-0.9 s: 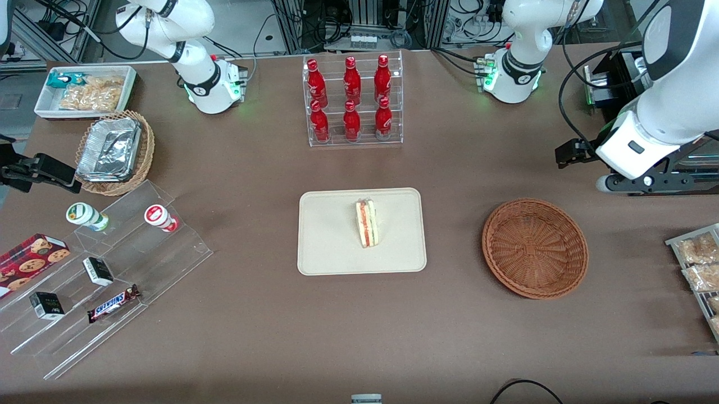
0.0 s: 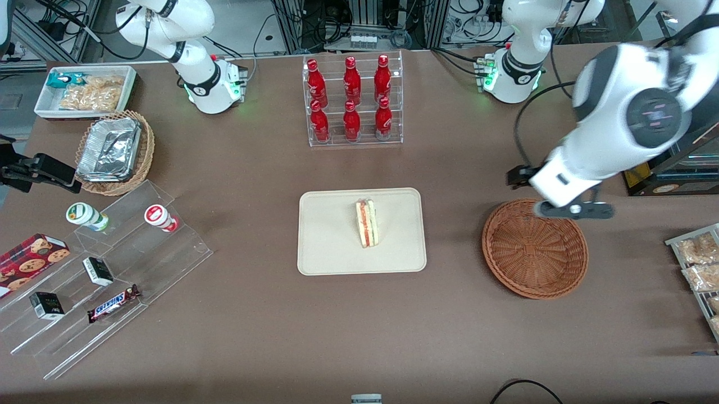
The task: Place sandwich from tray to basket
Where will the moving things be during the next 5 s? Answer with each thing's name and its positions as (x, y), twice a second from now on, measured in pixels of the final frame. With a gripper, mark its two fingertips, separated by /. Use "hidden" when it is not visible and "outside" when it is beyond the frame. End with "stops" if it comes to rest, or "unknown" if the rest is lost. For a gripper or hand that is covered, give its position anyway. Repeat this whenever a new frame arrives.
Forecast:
wrapped triangular sandwich: (366, 223) (366, 223) (366, 223) (366, 223) (366, 223) (366, 224) (368, 227) (410, 241) (477, 242) (527, 219) (539, 222)
gripper: (515, 186)/(556, 187) (439, 195)/(475, 193) (397, 206)/(431, 200) (354, 207)/(385, 199) (354, 213)/(383, 204) (351, 215)/(376, 207) (361, 216)/(368, 214) (394, 236)/(398, 233) (476, 229)/(482, 226) (528, 210)/(533, 207) (541, 218)/(546, 215)

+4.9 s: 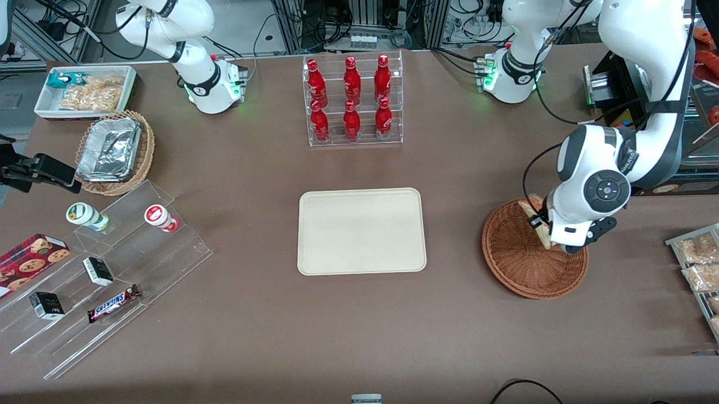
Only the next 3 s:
wrapped triangular sandwich: (539, 221) (537, 226) (535, 232) stops
gripper: (540, 215)/(545, 212) (535, 228)/(539, 226) (527, 234)/(535, 228) (535, 233)/(564, 218) (571, 199)/(608, 180) (593, 154)/(639, 139) (589, 145)/(635, 135)

